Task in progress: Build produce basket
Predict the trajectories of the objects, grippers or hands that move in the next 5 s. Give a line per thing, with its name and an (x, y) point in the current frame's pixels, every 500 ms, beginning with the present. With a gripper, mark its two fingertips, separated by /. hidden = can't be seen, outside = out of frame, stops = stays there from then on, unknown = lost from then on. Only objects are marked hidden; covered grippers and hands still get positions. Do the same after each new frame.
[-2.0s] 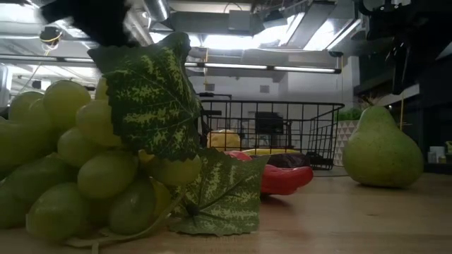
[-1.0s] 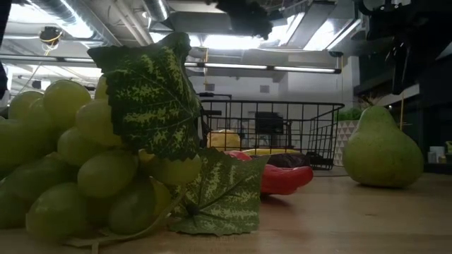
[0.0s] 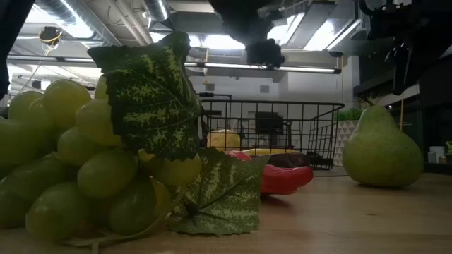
dark grape bunch: (264, 54) (260, 73) (259, 84) (259, 89) (260, 94) (270, 135) (287, 146) (291, 146) stops
robot's left gripper: (265, 55)/(265, 55) (254, 75)/(255, 76) (257, 86)/(258, 87) (257, 82)/(261, 86) (257, 82)/(264, 85) (254, 84)/(270, 83) (253, 84)/(267, 86) (248, 93)/(261, 94) (239, 36)/(247, 35) (206, 9)/outside outside
robot's right gripper: (408, 95)/(398, 103) (408, 95)/(397, 102) (408, 95)/(397, 103) (408, 95)/(397, 103) (408, 95)/(397, 103) (408, 95)/(397, 102) (408, 95)/(397, 103) (408, 95)/(397, 103) (406, 95)/(396, 102) (427, 124)/(414, 127) (377, 103)/(369, 112)

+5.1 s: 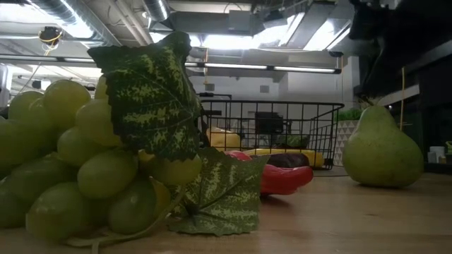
green pear: (382, 150) (382, 150) (382, 150) (382, 150) (382, 150) (374, 126) (347, 85) (315, 67) (283, 50) (260, 56) (250, 96)
robot's left gripper: outside outside outside outside outside outside outside outside (219, 6)/outside stops
robot's right gripper: (368, 95)/(360, 106) (372, 95)/(352, 112) (373, 106)/(350, 124) (370, 110)/(348, 128) (362, 116)/(354, 123) (352, 111)/(352, 111) (319, 41)/(319, 41) (298, 12)/(298, 12) (286, 23)/(286, 23) (265, 48)/(266, 48) (253, 75)/(253, 75)

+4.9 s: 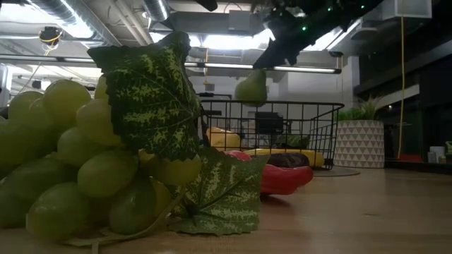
green pear: (251, 89) (244, 123) (240, 143) stops
robot's right gripper: (254, 72)/(254, 72) (255, 77)/(256, 78) (288, 67)/(291, 71) (370, 55)/(369, 62) outside outside outside outside outside outside (338, 25)/(338, 23)

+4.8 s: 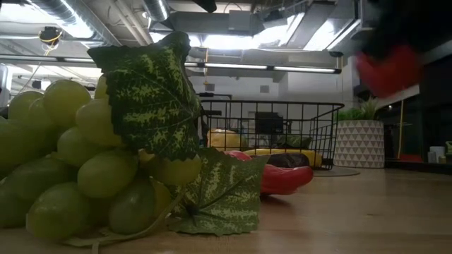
red bell pepper: (388, 69) (341, 36) (290, 37) (284, 60) (281, 67) (272, 97) (259, 142) stops
robot's left gripper: (216, 8)/outside (223, 11)/outside (228, 28)/(236, 21) (233, 37)/(243, 32) (239, 41)/(251, 37) stops
robot's right gripper: (372, 65)/(371, 64) (326, 29)/(326, 28) (281, 19)/(281, 19) (275, 50)/(274, 49) (274, 50)/(274, 50) (274, 51)/(274, 50) (277, 62)/(278, 62) (300, 32)/(294, 49) (426, 41)/(397, 68) outside/(450, 109) outside

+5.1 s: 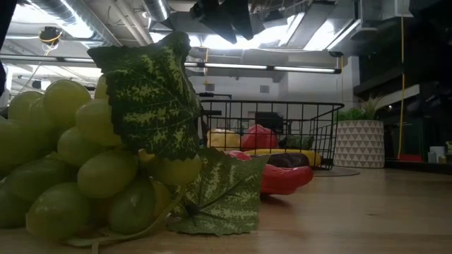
green cucumber: hidden hidden hidden (439, 173) (438, 173) (420, 164) (386, 122) (344, 65) (328, 57) (299, 62) (280, 64)
robot's right gripper: outside outside outside outside outside outside (382, 143)/(376, 142) (329, 77)/(332, 74) (328, 64)/(333, 58) (287, 75)/(291, 72) (274, 74)/(276, 75)

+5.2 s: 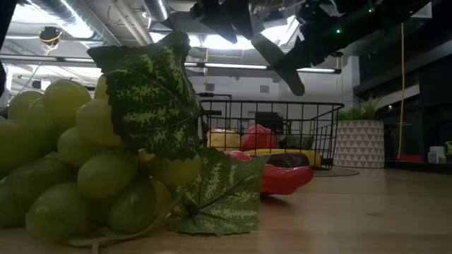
green cucumber: (279, 64) (282, 85) (284, 107) (287, 129) stops
robot's right gripper: (274, 74)/(275, 75) (273, 75)/(279, 77) (274, 78)/(282, 83) (317, 42)/(291, 68) outside/(389, 101) outside outside outside outside outside outside

